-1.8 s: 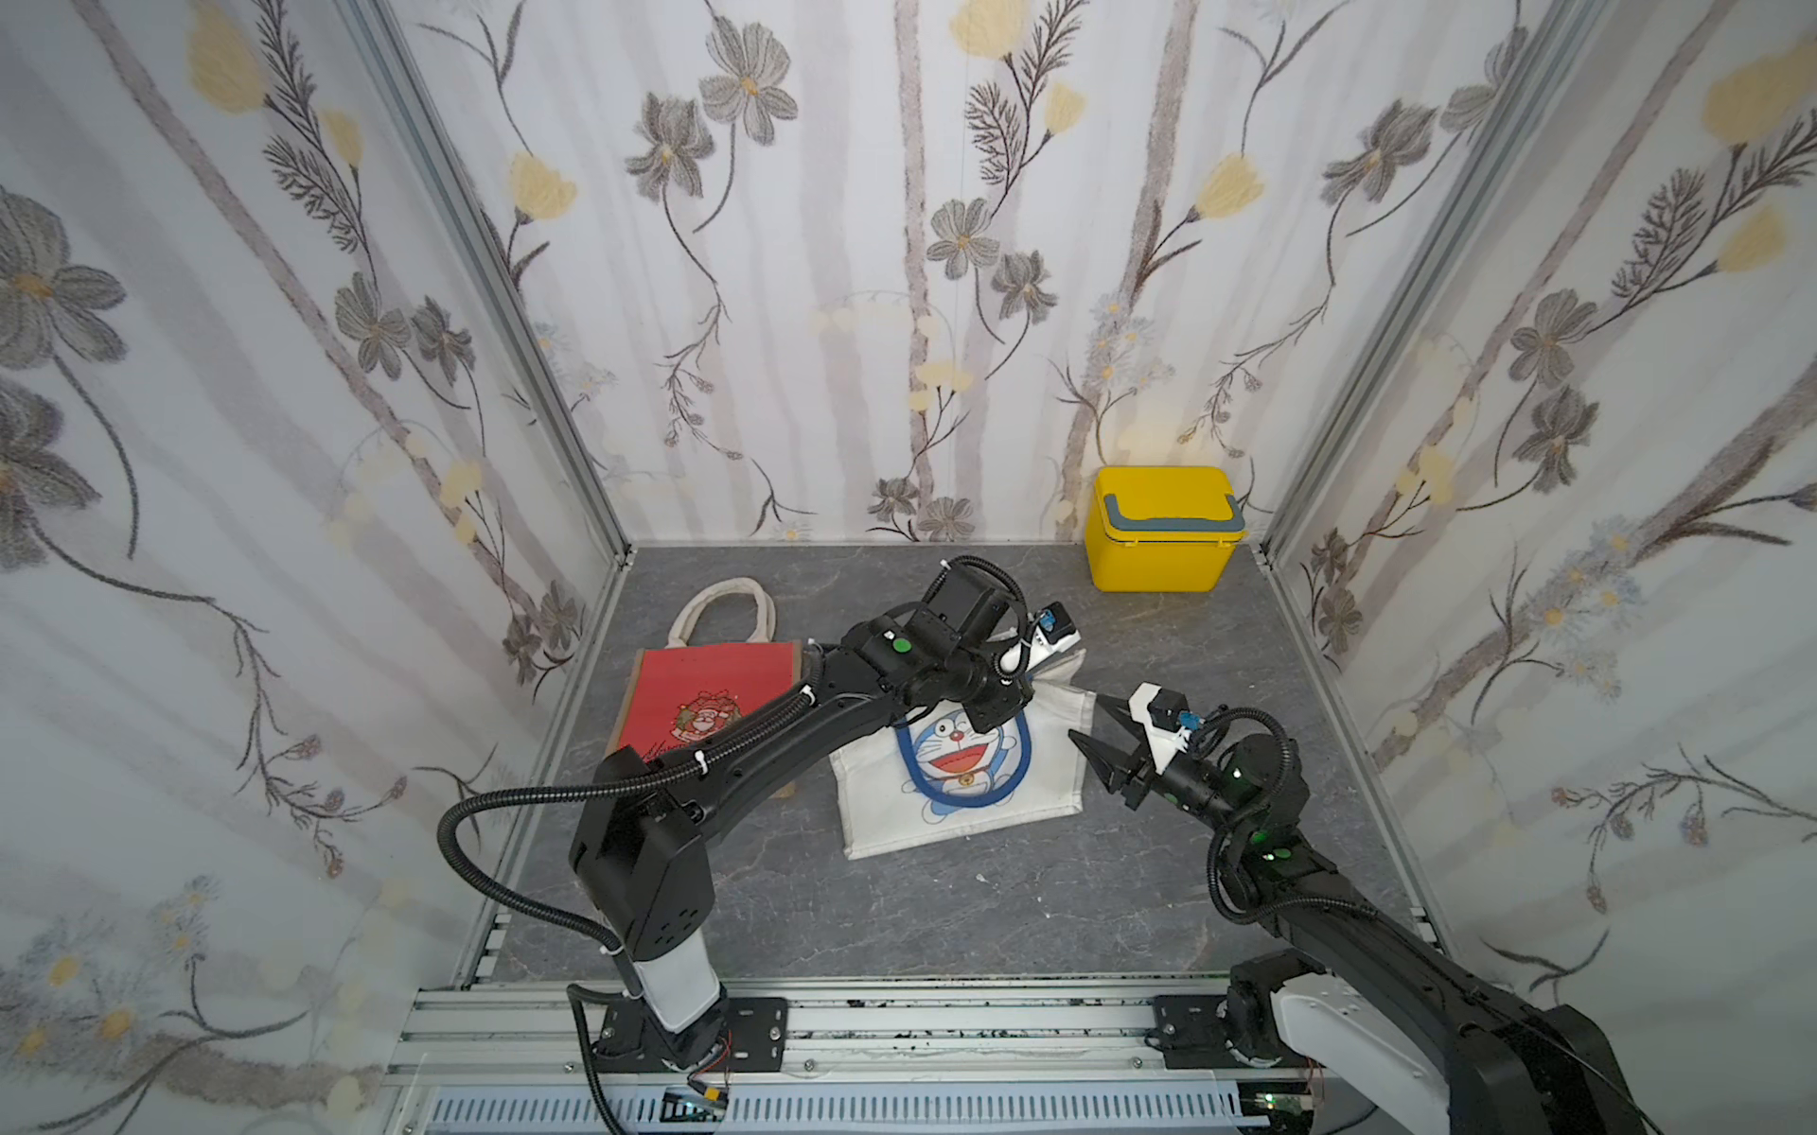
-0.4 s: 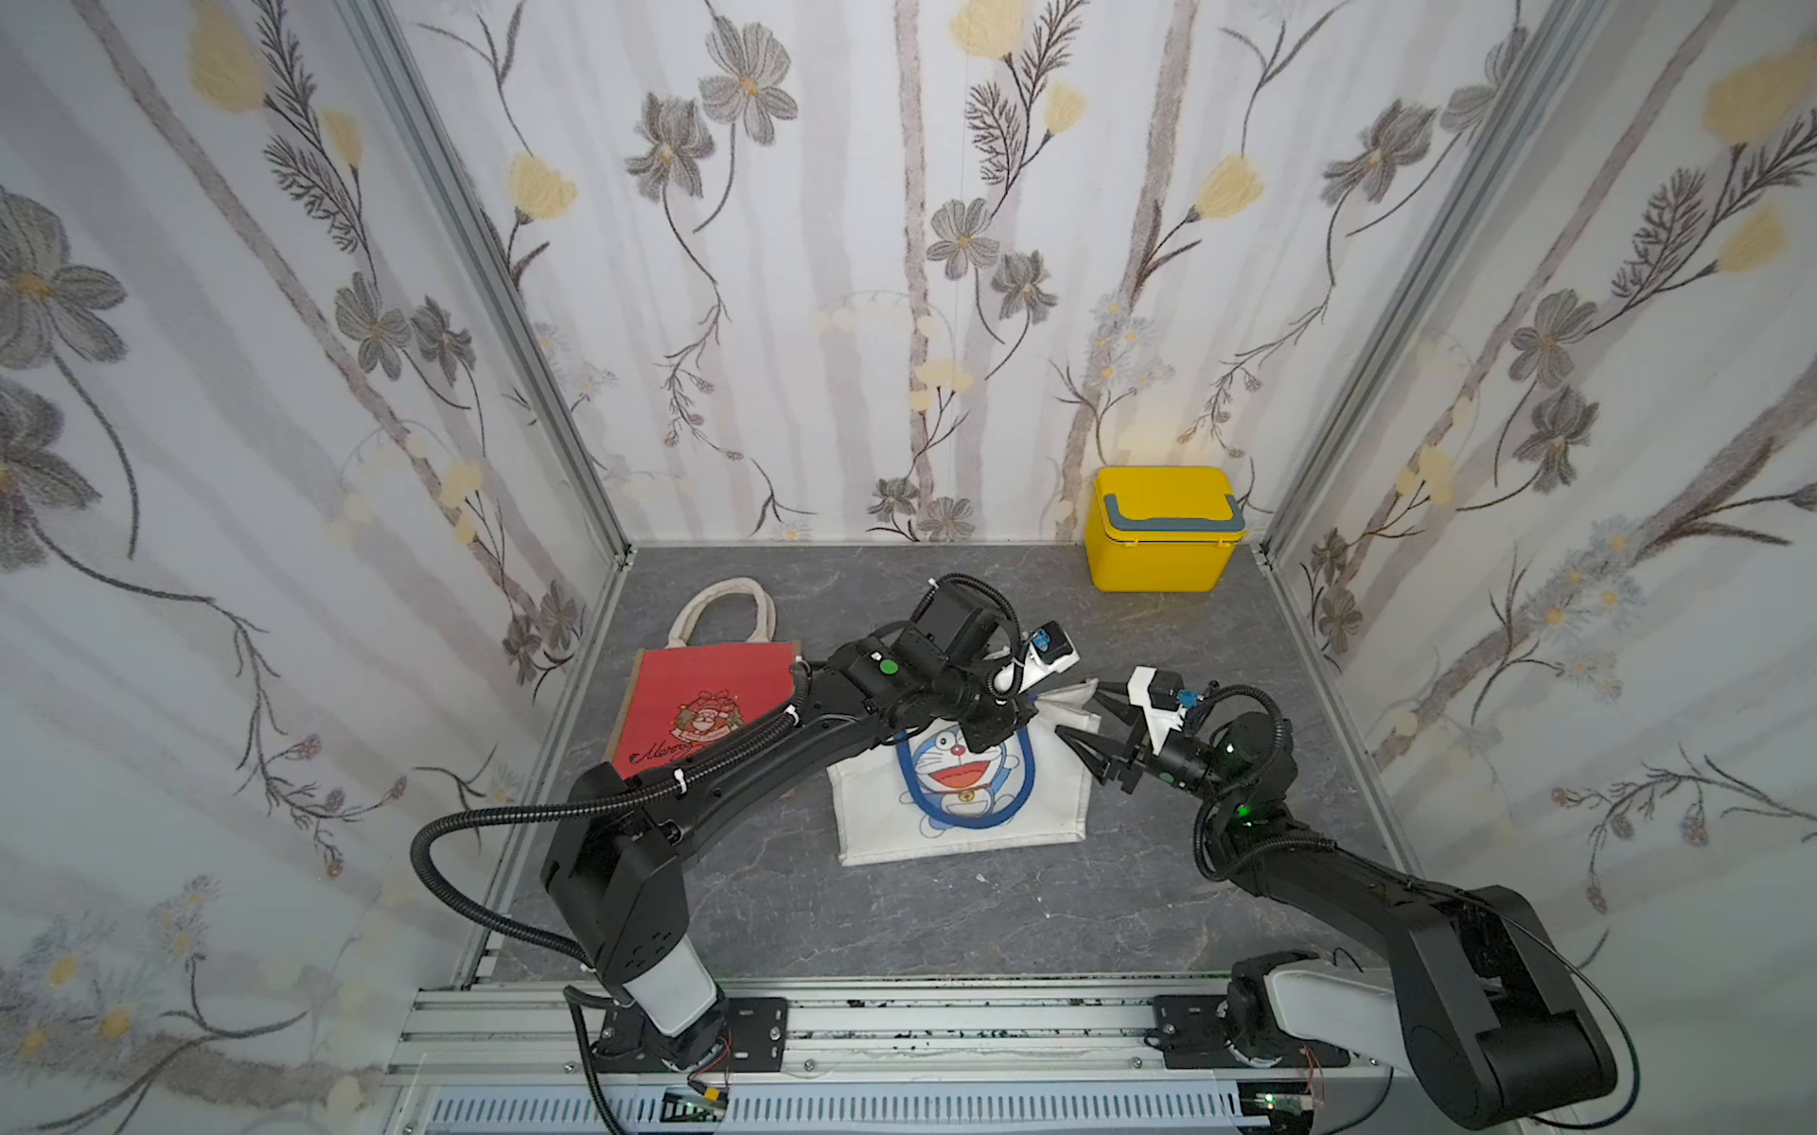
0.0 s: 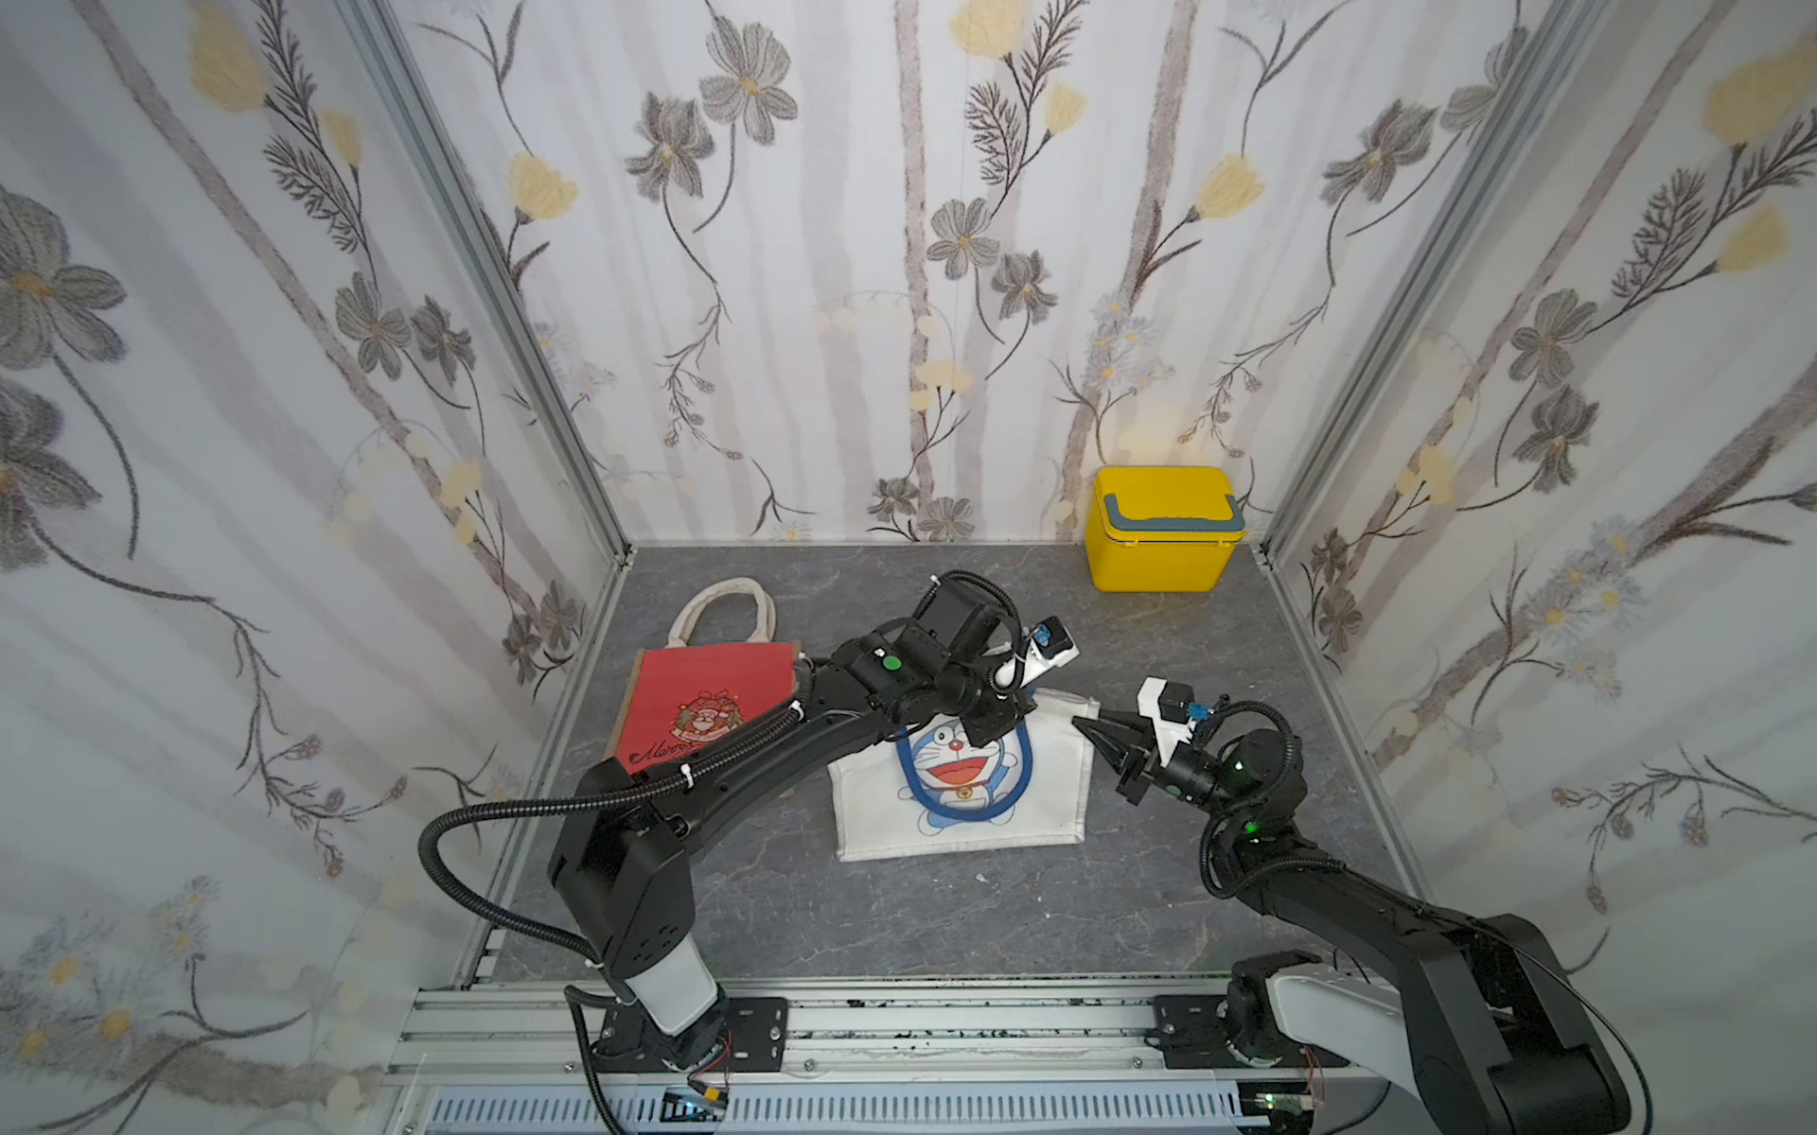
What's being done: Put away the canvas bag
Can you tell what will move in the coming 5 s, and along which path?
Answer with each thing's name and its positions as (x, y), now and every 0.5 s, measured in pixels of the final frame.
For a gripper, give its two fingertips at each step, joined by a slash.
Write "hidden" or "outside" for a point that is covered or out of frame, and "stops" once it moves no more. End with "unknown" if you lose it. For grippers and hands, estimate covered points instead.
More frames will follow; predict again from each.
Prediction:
white Doraemon canvas bag: (962, 766) (960, 760) (951, 775) (947, 765) (943, 764) (940, 769) (938, 773) (937, 775) (927, 774) (933, 769) (942, 769)
robot's left gripper: (1028, 698)/(1034, 711) (1056, 702)/(1058, 707) (1042, 693)/(1054, 723) (1057, 705)/(1059, 710) (1049, 710)/(1050, 715) (1050, 709)/(1051, 714) (1050, 696)/(1052, 704) (1064, 695)/(1065, 699) (1045, 700)/(1046, 704) (1063, 695)/(1064, 699) (1077, 718)/(1077, 723)
robot's right gripper: (1074, 719)/(1077, 714) (1068, 726)/(1080, 706) (1069, 730)/(1072, 724) (1060, 750)/(1084, 710) (1065, 753)/(1097, 701) (1047, 744)/(1072, 695) (1055, 753)/(1060, 742) (1059, 755)/(1067, 742) (1076, 761)/(1125, 721) (1063, 803)/(1098, 777) (1055, 802)/(1073, 785)

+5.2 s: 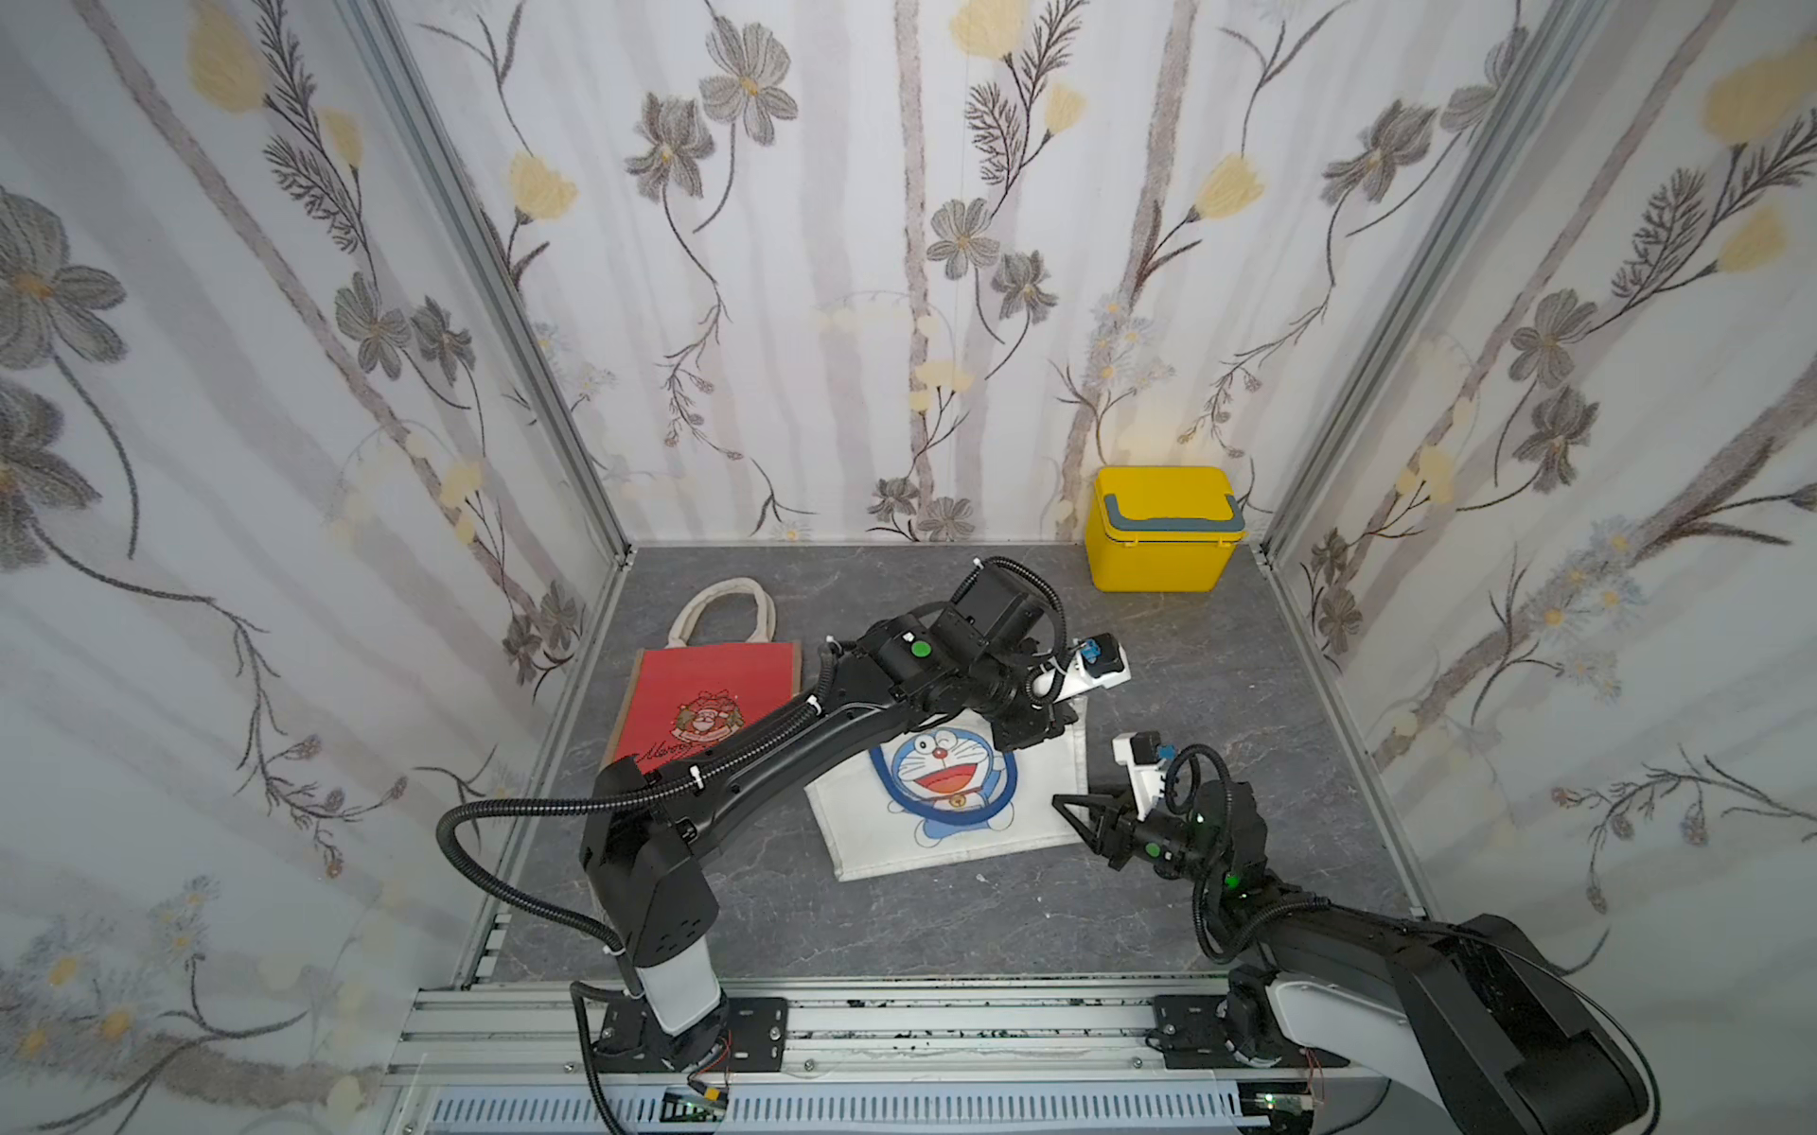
robot's left gripper: (1075, 719)/(1075, 723) (1077, 705)/(1078, 709) (1083, 698)/(1084, 702) (1073, 713)/(1074, 717) (1079, 721)/(1079, 725) (1074, 717)/(1075, 721) (1069, 706)/(1070, 711) (1065, 705)/(1065, 710) (1065, 701)/(1066, 705) (1039, 593)/(1088, 666) (840, 580)/(914, 590)
robot's right gripper: (1053, 802)/(1064, 790) (1055, 806)/(1071, 787) (1078, 786)/(1110, 760) (1065, 782)/(1109, 738) (1034, 760)/(1052, 725) (1035, 803)/(1058, 757) (1039, 807)/(1061, 772) (1043, 808)/(1056, 790) (1048, 804)/(1050, 801) (1051, 806)/(1053, 804) (1062, 795)/(1064, 793)

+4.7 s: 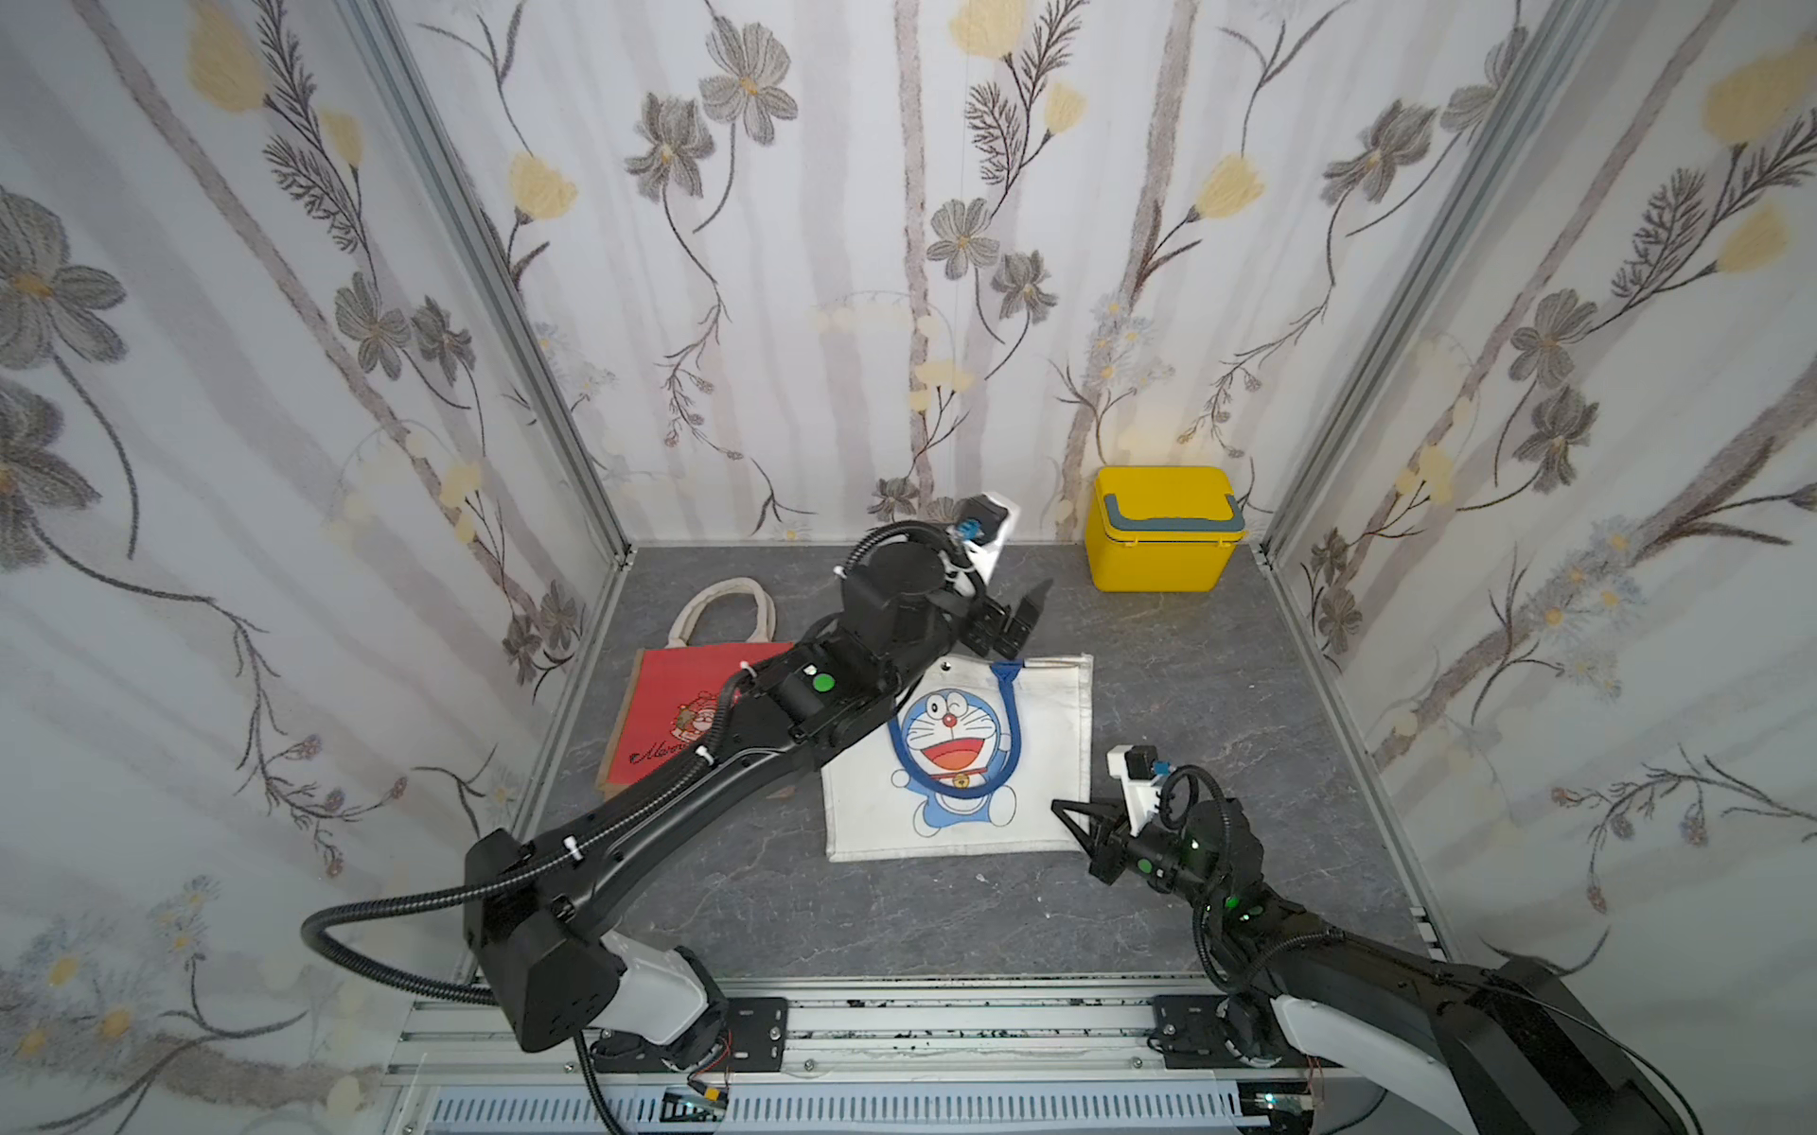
white Doraemon canvas bag: (960, 755) (967, 733) (971, 715) (980, 704) (980, 701) (981, 697) (981, 702) (980, 711) (980, 716) (978, 701) (979, 667)
robot's left gripper: (970, 532)/(1045, 583) (790, 644)/(860, 637) (821, 735)/(875, 725) (857, 746)/(877, 744) (881, 751)/(890, 750) (885, 738)/(887, 738) (874, 749)/(876, 747) (879, 753)/(882, 752) (853, 755)/(901, 736) (874, 745)/(895, 737) (900, 642)/(902, 641)
robot's right gripper: (1054, 805)/(1056, 802) (1064, 789)/(1067, 787) (1064, 779)/(1066, 777) (1067, 770)/(1070, 768) (1066, 763)/(1069, 761) (1067, 751)/(1069, 750) (1067, 770)/(1070, 770) (1066, 766)/(1069, 766) (1063, 768)/(1071, 765) (1060, 762)/(1064, 761) (1054, 673)/(1058, 672)

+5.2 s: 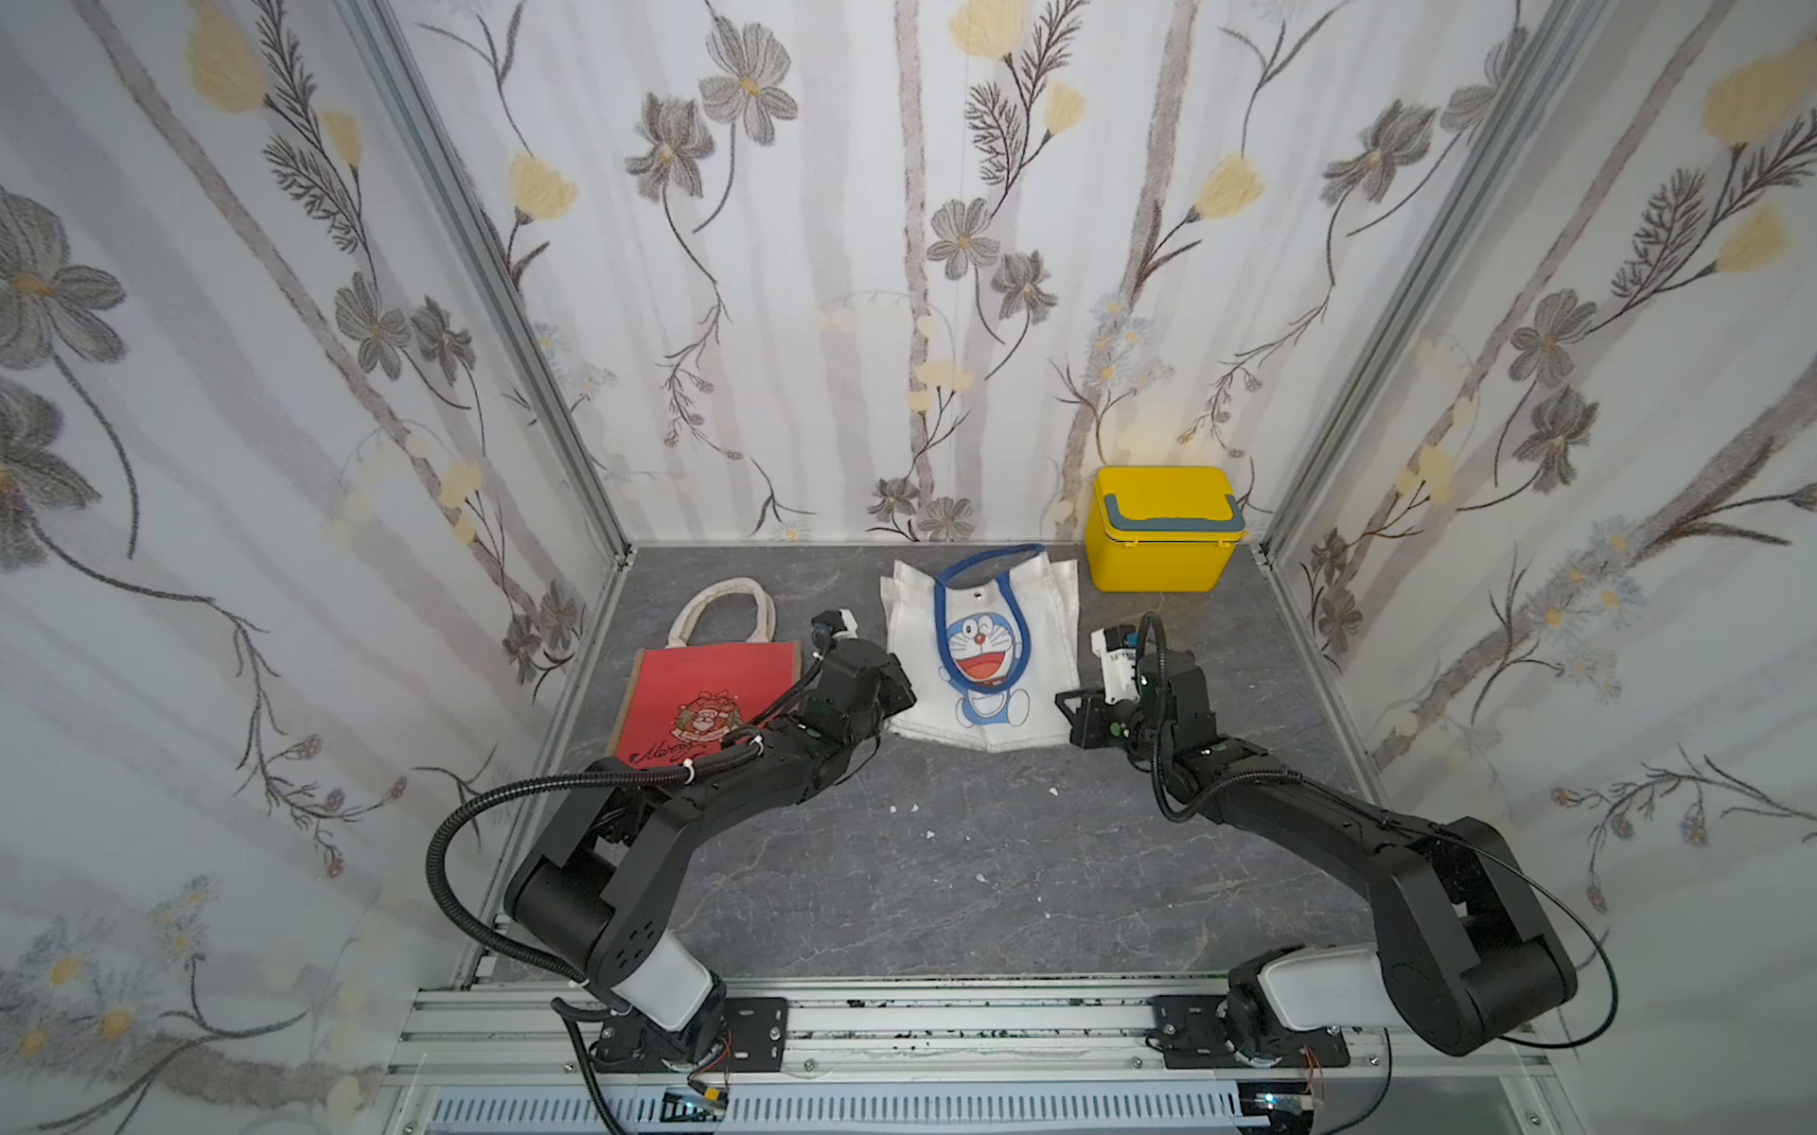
white Doraemon canvas bag: (982, 650) (982, 738) (980, 738) (980, 738) (979, 740) (978, 739) (976, 738) (974, 740) stops
robot's left gripper: (896, 669)/(898, 668) (876, 764)/(879, 763) (834, 740)/(883, 717) (902, 735)/(929, 718) (896, 774)/(903, 769) (894, 773)/(898, 769) (894, 772)/(900, 766) (894, 774)/(904, 764) (886, 777)/(905, 759) stops
robot's right gripper: (1057, 697)/(1061, 696) (1074, 786)/(1091, 784) (1077, 756)/(1139, 750) (1057, 747)/(1102, 733) (1067, 795)/(1077, 792) (1079, 794)/(1084, 793) (1077, 764)/(1083, 763) (1077, 798)/(1079, 798) (1075, 797)/(1080, 796) (1075, 773)/(1085, 771) (1048, 764)/(1103, 742)

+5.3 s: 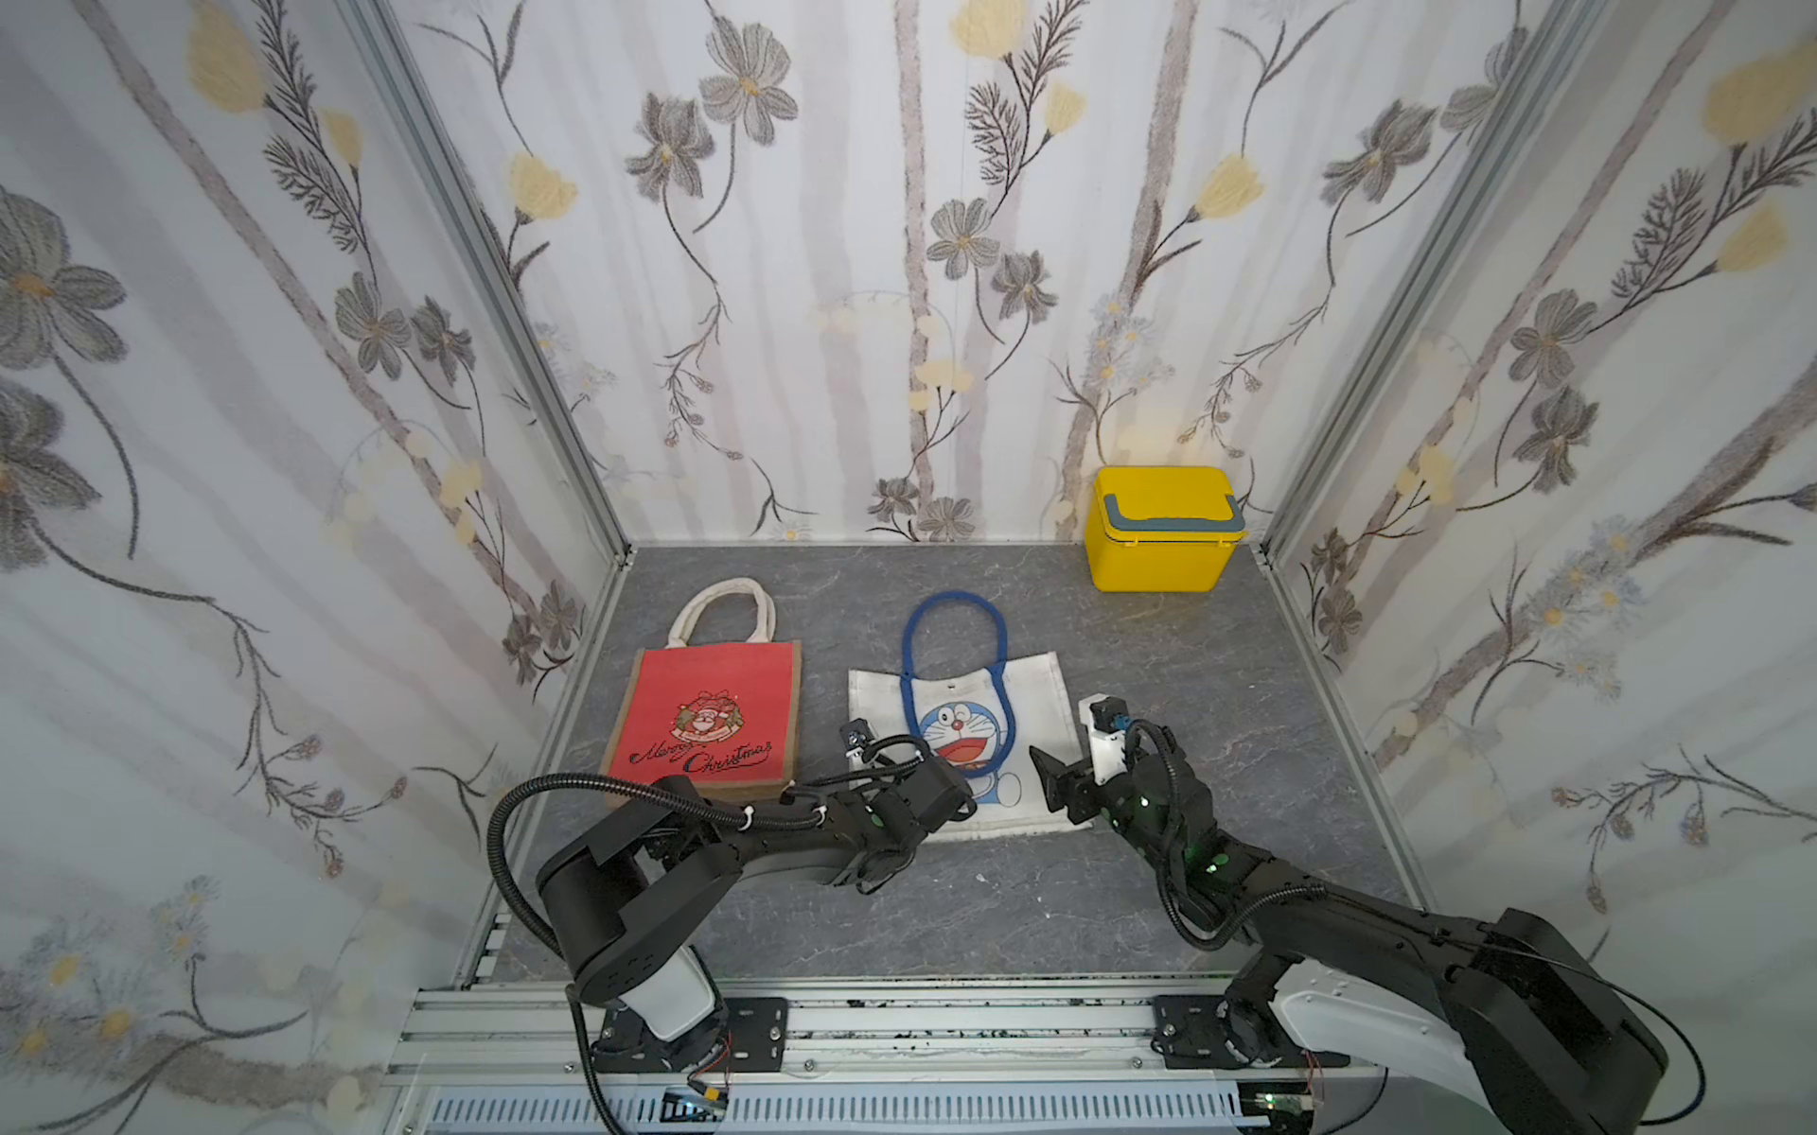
white Doraemon canvas bag: (962, 743) (962, 743) (962, 741) (952, 746) (973, 768) stops
robot's right gripper: (1032, 753)/(1083, 723) (974, 742)/(1008, 695) (959, 776)/(978, 735) (957, 795)/(975, 757) (958, 808)/(964, 795) (963, 752)/(968, 746) (1019, 657)/(1030, 649) (1041, 632)/(1054, 625) (1022, 601)/(1054, 581) (1044, 590)/(1092, 568) (1045, 685)/(1080, 676)

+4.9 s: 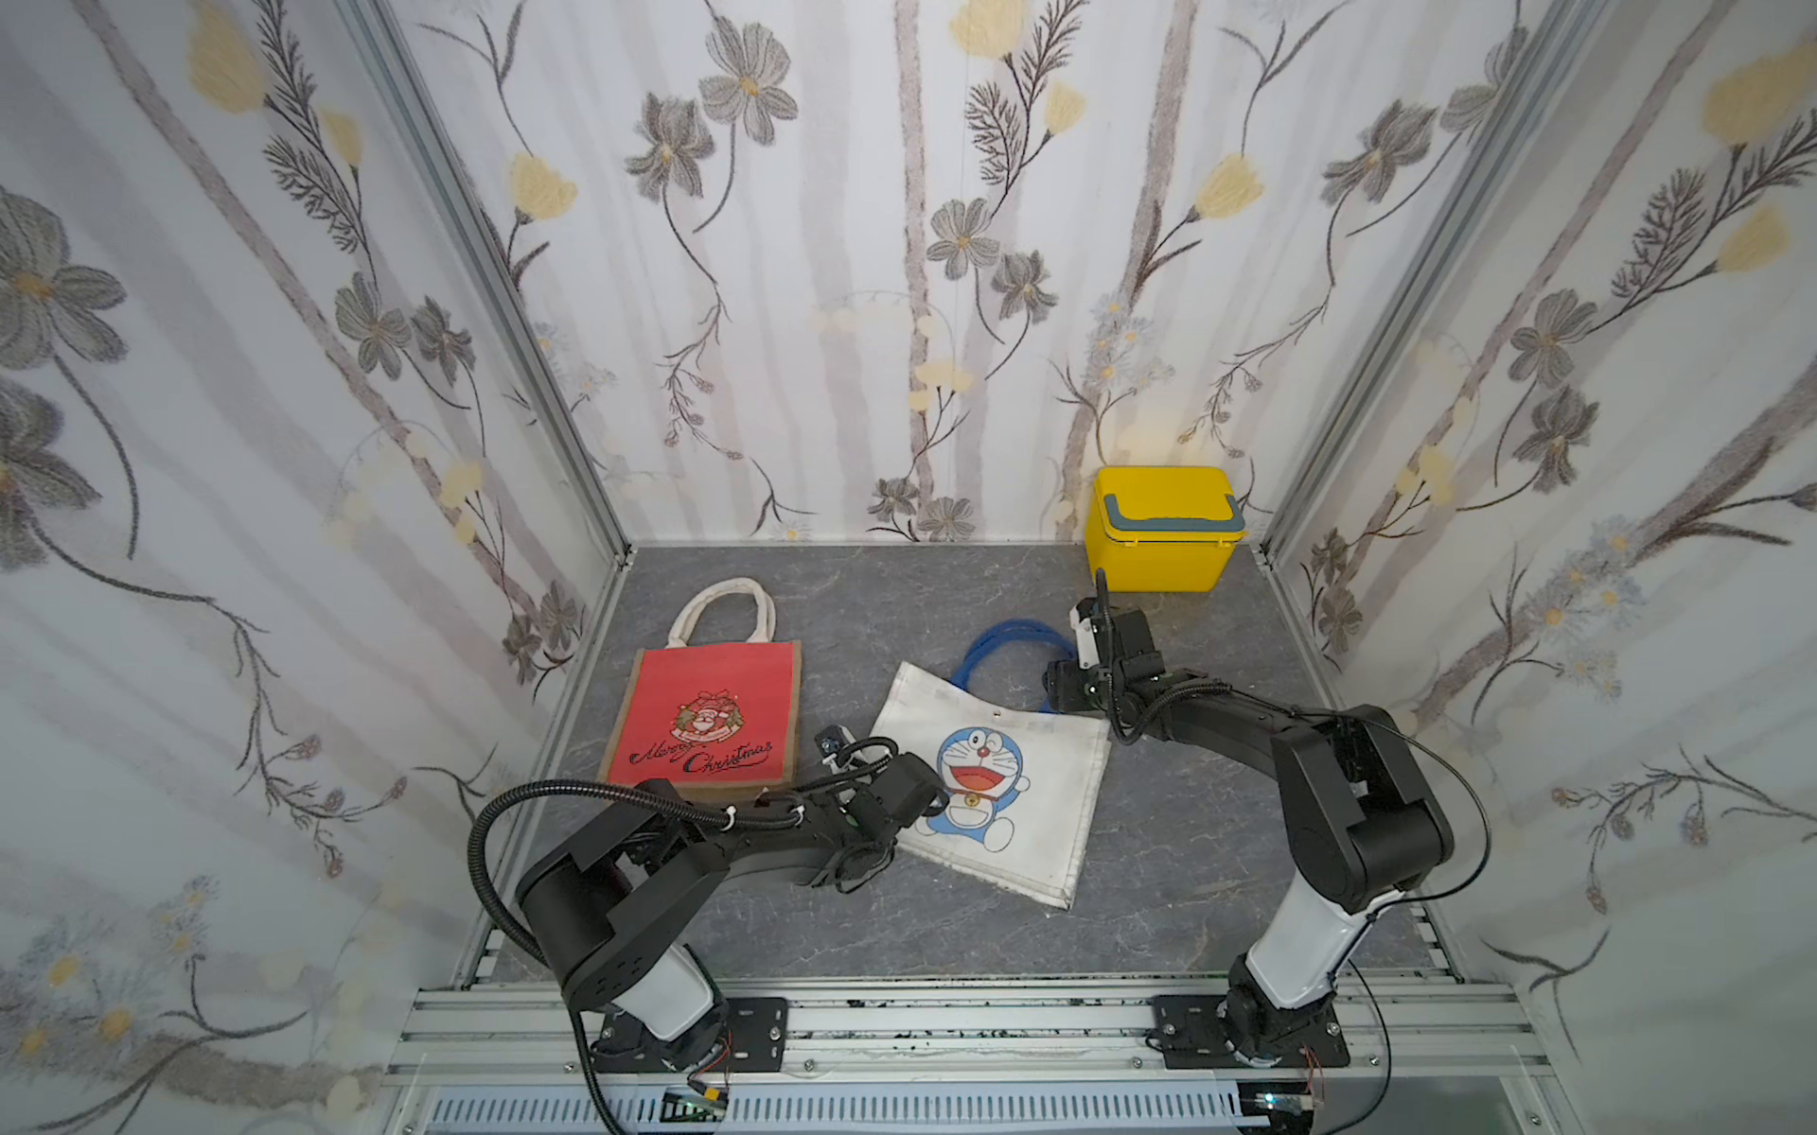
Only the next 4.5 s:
white Doraemon canvas bag: (982, 772) (977, 766) (977, 766) (977, 766) (977, 747) (977, 733) stops
robot's left gripper: (879, 795)/(889, 789) (878, 796)/(889, 790) (881, 785)/(927, 758) (823, 769)/(885, 744) (854, 774)/(871, 768) (840, 759)/(890, 738) (732, 682)/(801, 652) (662, 703)/(734, 680) stops
robot's right gripper: (1046, 682)/(1085, 672) (1052, 664)/(1057, 663) (1046, 639)/(1096, 626) (1070, 771)/(1120, 763) (1073, 756)/(1082, 756) (1062, 728)/(1105, 724) (1155, 698)/(1232, 696) (1176, 712)/(1253, 712) (1178, 685)/(1253, 686) (1176, 687)/(1251, 687)

